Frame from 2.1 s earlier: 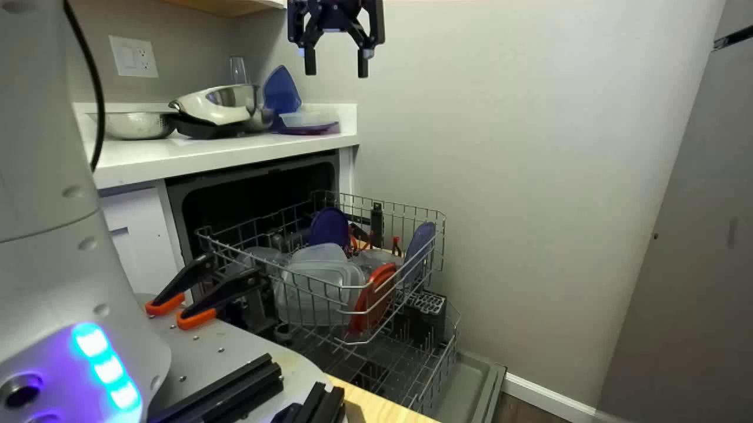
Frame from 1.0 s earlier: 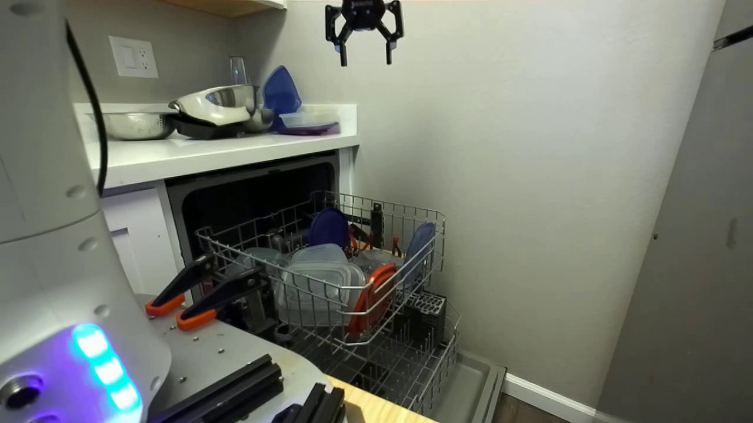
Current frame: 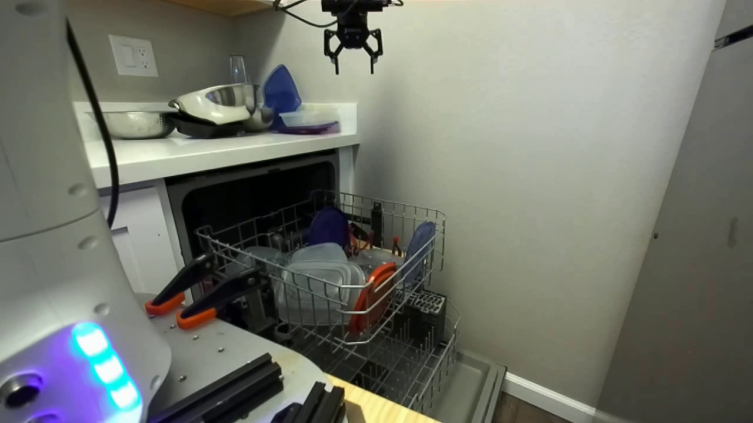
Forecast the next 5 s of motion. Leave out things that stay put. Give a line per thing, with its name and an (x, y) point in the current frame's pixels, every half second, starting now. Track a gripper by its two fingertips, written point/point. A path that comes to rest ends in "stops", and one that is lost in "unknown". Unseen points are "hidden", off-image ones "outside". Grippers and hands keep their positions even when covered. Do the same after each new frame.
gripper: (370, 74)/(339, 75) (352, 81)/(323, 80) (333, 89)/(305, 87) (333, 89)/(305, 87) (330, 90)/(302, 88) (316, 99)/(289, 93) (313, 107)/(286, 101) (315, 107)/(289, 101) (329, 106)/(304, 103) (331, 108)/(308, 106) (333, 113)/(312, 110)

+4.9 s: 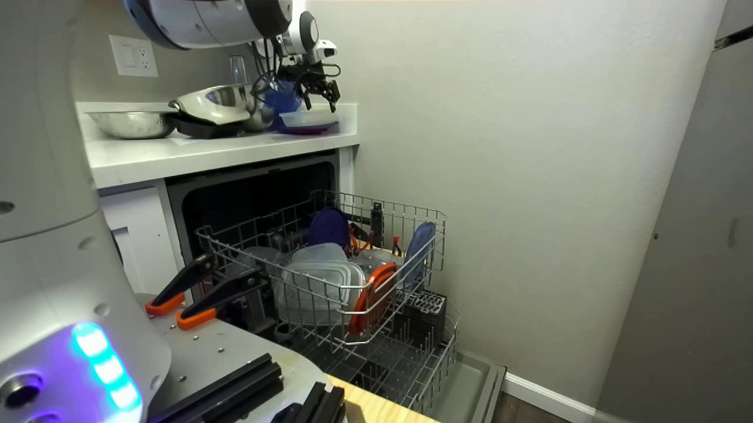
clear plastic container: (308, 119) (308, 119) (308, 119) (308, 118) (306, 118) (307, 118) (307, 118) (303, 119) (291, 120) (283, 119) (296, 108)
flat purple lid: (306, 128) (306, 128) (306, 128) (306, 128) (304, 128) (304, 128) (305, 128) (303, 129) (295, 130) (286, 130) (285, 130)
gripper: (333, 112)/(311, 109) (333, 115)/(312, 112) (335, 112)/(315, 109) (339, 117)/(320, 114) (333, 128)/(313, 125) (333, 125)/(312, 122) (339, 115)/(317, 111) (323, 118)/(303, 115) (313, 120)/(306, 118) (311, 118)/(309, 118) (324, 102)/(322, 102)

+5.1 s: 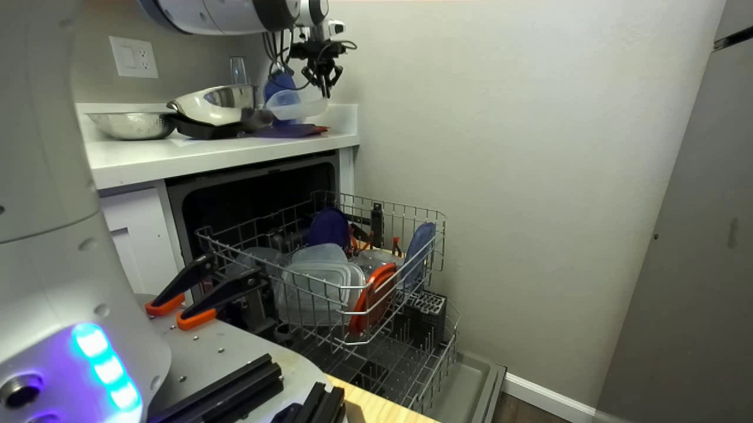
clear plastic container: (298, 107) (312, 81) (332, 82) (323, 105) (308, 137) (310, 139) (313, 149) (316, 174) (317, 187) (312, 191) (296, 198)
gripper: (328, 96)/(326, 96) (350, 63)/(347, 64) (363, 61)/(360, 62) (358, 83)/(355, 84) (346, 127)/(343, 127) (350, 127)/(347, 127) (352, 136)/(350, 136) (354, 171)/(352, 171) (357, 179)/(355, 179) (356, 189)/(353, 189) (344, 201)/(341, 200)

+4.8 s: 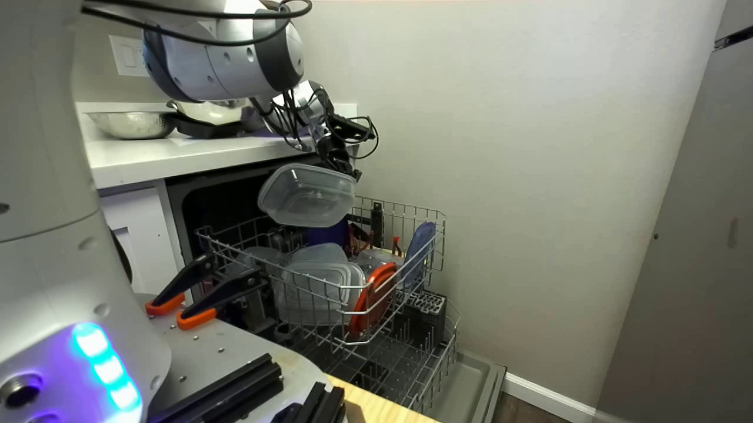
clear plastic container: (307, 195) (281, 202) (259, 209) (266, 213) (272, 217) (264, 228) (262, 239) (257, 243) (253, 247) stops
gripper: (352, 195)/(349, 195) (329, 209)/(326, 208) (304, 220)/(301, 219) (311, 220)/(308, 219) (310, 229)/(307, 227) (306, 244)/(299, 240) (309, 248)/(290, 236) (307, 250)/(281, 232) (298, 251)/(272, 231) (319, 227)/(291, 212) (343, 158)/(311, 148)

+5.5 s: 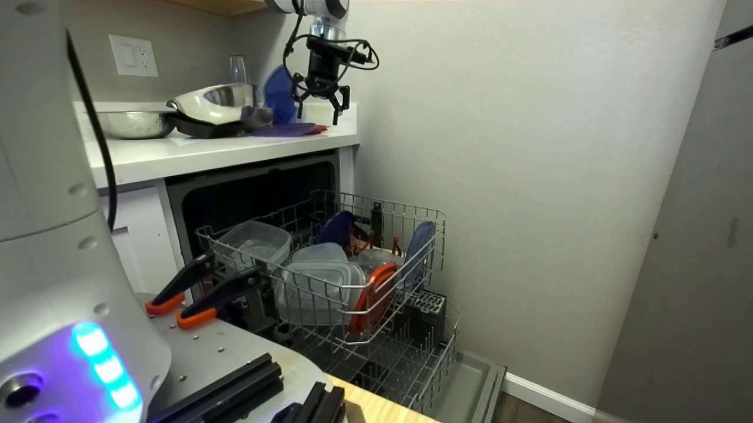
gripper: (333, 126)/(300, 121) (293, 153)/(258, 147) (270, 155)/(230, 150) (283, 148)/(240, 145) (285, 148)/(242, 145) (292, 162)/(250, 161) (289, 200)/(251, 198) (293, 215)/(257, 214) (299, 227)/(266, 226) (305, 236)/(275, 235) (299, 249)/(284, 248)

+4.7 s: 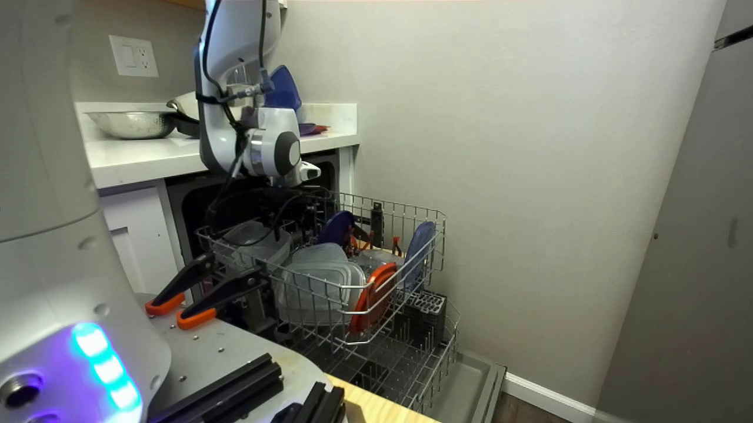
clear plastic container: (252, 247) (252, 248) (253, 239) (266, 231) (273, 220) (294, 189) (317, 171) (324, 189) (331, 208) (338, 205) (344, 194)
gripper: (304, 241)/(278, 240) (297, 251)/(286, 250) (288, 253)/(286, 252) (305, 254)/(303, 253) (310, 241)/(308, 240) (326, 192)/(324, 192) (353, 172)/(351, 171) (365, 193)/(363, 193) (352, 205)/(351, 205) (369, 191)/(367, 192) (376, 176)/(375, 177)

